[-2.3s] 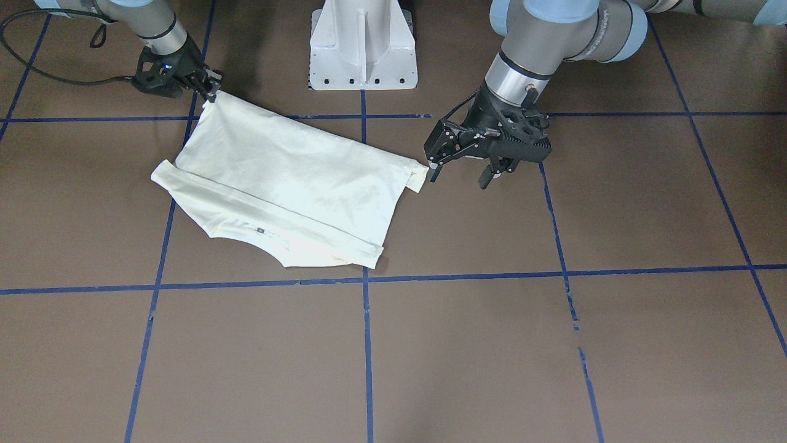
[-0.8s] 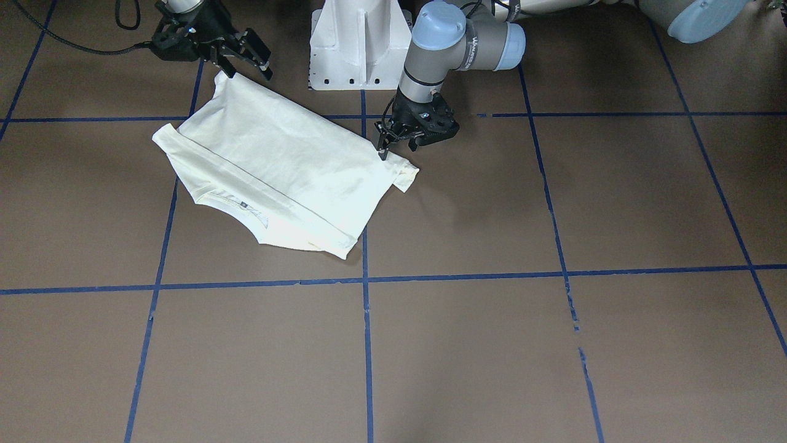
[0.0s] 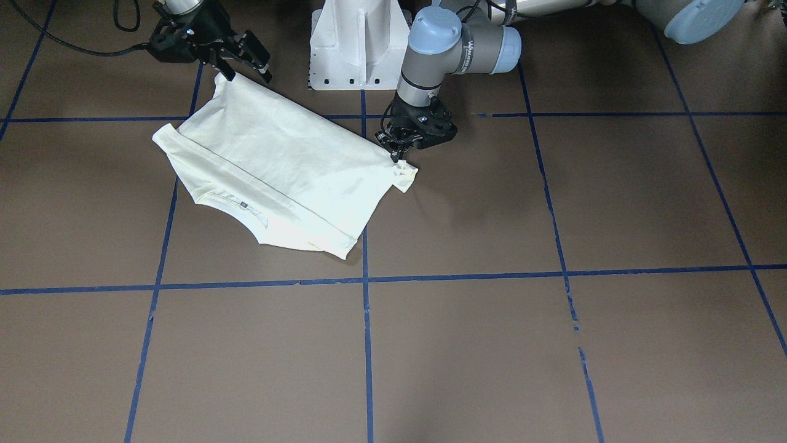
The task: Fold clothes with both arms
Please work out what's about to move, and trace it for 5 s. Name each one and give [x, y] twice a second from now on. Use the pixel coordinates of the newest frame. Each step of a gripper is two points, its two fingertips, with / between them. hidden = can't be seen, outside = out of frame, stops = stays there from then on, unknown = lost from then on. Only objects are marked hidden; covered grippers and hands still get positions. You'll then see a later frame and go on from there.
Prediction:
white T-shirt: [282, 172] [305, 189] [327, 207] [341, 235] [353, 259] stops
robot's left gripper: [397, 159]/[393, 161] [404, 176]/[403, 176] [428, 249]/[427, 249] [424, 331]/[423, 331] [425, 349]/[424, 349] [440, 353]/[428, 356] [465, 326]/[419, 333] [486, 252]/[439, 253] [502, 208]/[454, 205] stops
robot's right gripper: [269, 82]/[236, 80] [267, 87]/[233, 84] [265, 89]/[232, 86] [264, 94]/[231, 90] [265, 97]/[232, 93] [270, 102]/[236, 98] [285, 111]/[247, 106] [334, 127]/[293, 125] [346, 143]/[305, 142] [343, 148]/[302, 148] [337, 151]/[298, 151]

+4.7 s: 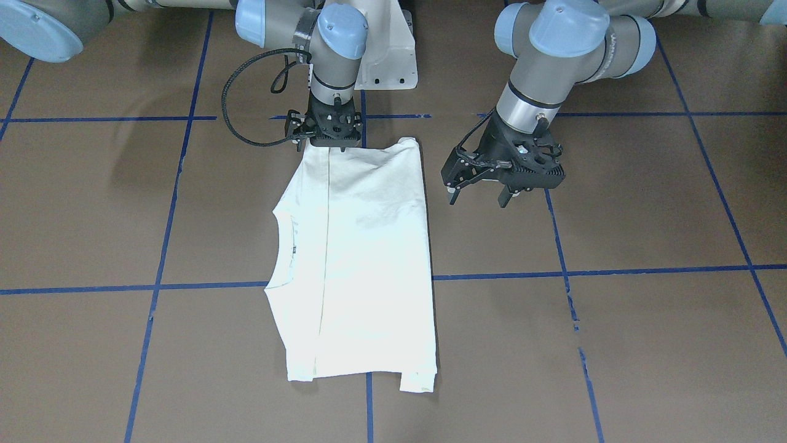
robot's left gripper: [498, 205]/[451, 202] [497, 205]/[450, 201] [496, 204]/[449, 201] [493, 204]/[447, 200] [489, 202]/[443, 198] [487, 201]/[441, 197] [487, 201]/[441, 196] [486, 202]/[440, 197] [485, 206]/[439, 202] stops
robot's right gripper: [341, 150]/[301, 149] [335, 152]/[296, 151] [330, 155]/[291, 154] [320, 160]/[280, 158] [294, 163]/[253, 162] [266, 158]/[222, 158] [292, 186]/[246, 187] [300, 241]/[255, 242] [293, 251]/[247, 252] [264, 260]/[217, 263] [256, 265]/[207, 270]

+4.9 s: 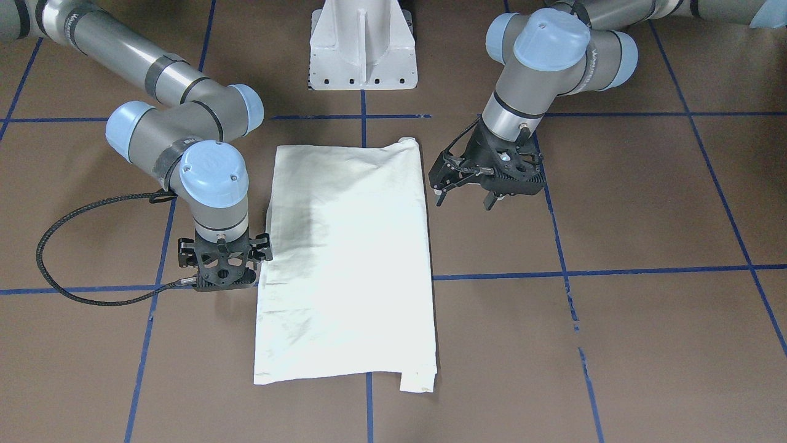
robot's left gripper: [483, 208]/[438, 203] [450, 177]/[409, 178] [415, 139]/[382, 147] [417, 136]/[390, 147] [421, 145]/[398, 154] [417, 150]/[404, 155] [408, 148]/[406, 149] [403, 135]/[402, 136] stops
robot's right gripper: [255, 266]/[206, 270] [264, 234]/[214, 240] [261, 185]/[212, 191] [268, 176]/[219, 181] [272, 174]/[224, 180] [272, 175]/[224, 180] [272, 174]/[224, 179] [294, 157]/[249, 154] [314, 142]/[277, 131] [319, 140]/[288, 124] [313, 151]/[283, 133]

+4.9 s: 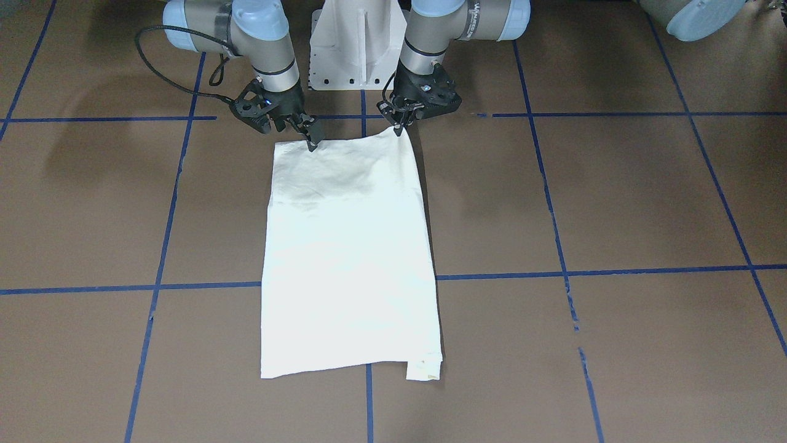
white T-shirt: [350, 257] [350, 257] [350, 257] [350, 257] [349, 256] [349, 255] [353, 232] [357, 203] [360, 189] [361, 206] [361, 223]
robot's left gripper: [399, 133]/[398, 134] [400, 133]/[398, 134] [400, 134]/[399, 134] [400, 134]/[398, 135] [400, 135]/[398, 135] [398, 134]/[397, 134] [391, 103]/[389, 104] [397, 60]/[396, 60] [400, 74]/[398, 74] [404, 129]/[402, 129] [407, 181]/[405, 181]
robot's right gripper: [313, 150]/[284, 132] [313, 156]/[284, 138] [317, 159]/[288, 141] [315, 159]/[292, 145] [310, 156]/[303, 152] [316, 155]/[315, 155] [317, 125]/[317, 125] [323, 87]/[322, 86] [321, 102]/[320, 102] [316, 146]/[315, 146] [315, 195]/[314, 194]

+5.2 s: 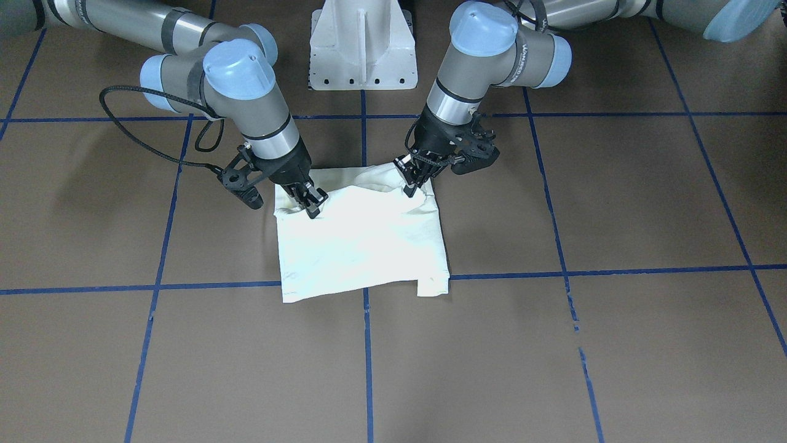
white T-shirt: [362, 230] [362, 244] [361, 252] [362, 256] stops
robot's left gripper: [410, 193]/[408, 194] [413, 214]/[411, 215] [416, 228]/[414, 229] [415, 232]/[413, 232] [461, 268]/[441, 276] [450, 250]/[414, 257] [423, 214]/[390, 219] [413, 200]/[381, 204] [415, 196]/[383, 201] [423, 197]/[392, 203] [424, 198]/[392, 203]
robot's right gripper: [316, 214]/[315, 214] [318, 257]/[317, 257] [313, 270]/[312, 270] [322, 276]/[319, 274] [301, 305]/[278, 282] [298, 309]/[268, 279] [278, 313]/[244, 286] [269, 311]/[233, 285] [268, 311]/[232, 286] [267, 312]/[231, 286] [245, 310]/[208, 285]

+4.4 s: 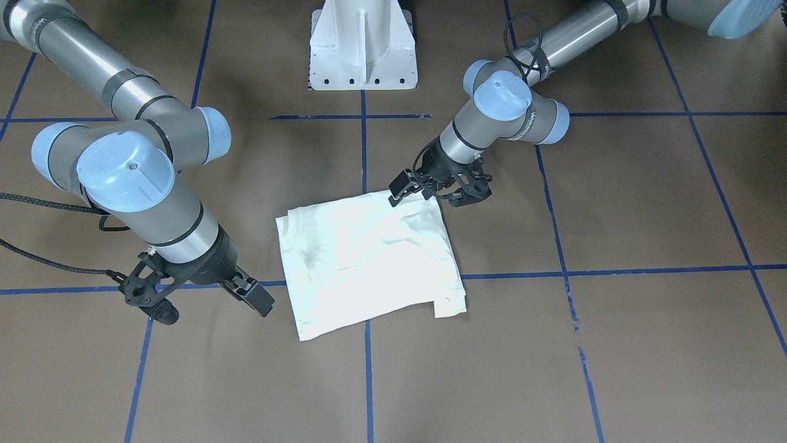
robot's left gripper: [422, 197]/[391, 203] [421, 197]/[390, 201] [451, 214]/[416, 217] [569, 242]/[525, 239] [759, 251]/[697, 242] outside/[786, 191] outside outside outside outside outside
robot's right gripper: [267, 312]/[231, 286] [254, 313]/[218, 287] [183, 285]/[140, 265] [30, 264]/outside outside outside outside outside outside outside outside

